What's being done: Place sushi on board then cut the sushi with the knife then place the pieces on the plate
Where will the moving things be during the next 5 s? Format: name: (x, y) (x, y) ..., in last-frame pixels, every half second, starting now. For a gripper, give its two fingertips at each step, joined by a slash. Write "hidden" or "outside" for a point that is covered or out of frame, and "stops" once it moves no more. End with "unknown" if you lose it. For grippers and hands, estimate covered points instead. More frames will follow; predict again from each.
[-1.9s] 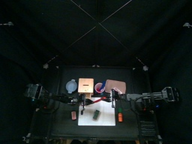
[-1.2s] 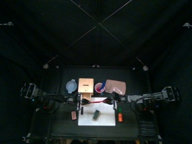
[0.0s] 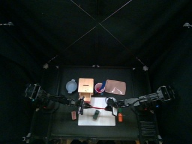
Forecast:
red knife: (98, 108) (99, 113) (99, 113) (100, 113) (100, 113) (100, 113) (100, 113) (99, 112) (100, 111) (99, 112) (98, 113)
left gripper: (92, 106)/(92, 108) (93, 110)/(93, 111) (94, 110)/(93, 111) (95, 111)/(94, 112) (95, 111)/(94, 112) (95, 111)/(94, 112) (94, 111)/(94, 112) (94, 110)/(94, 111) (95, 109)/(94, 110) (94, 111)/(93, 112) (93, 112)/(93, 113)
right gripper: (105, 109)/(104, 110) (105, 114)/(104, 115) (105, 114)/(105, 115) (106, 114)/(106, 116) (107, 114)/(106, 116) (106, 114)/(106, 116) (106, 114)/(106, 115) (106, 113)/(105, 115) (106, 112)/(106, 113) (106, 113)/(105, 115) (105, 115)/(105, 116)

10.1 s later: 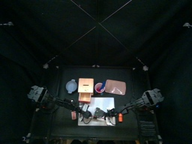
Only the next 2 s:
left gripper: (92, 115)/(92, 117) (92, 116)/(92, 117) (92, 117)/(92, 118) (93, 114)/(92, 115) (95, 109)/(93, 114)

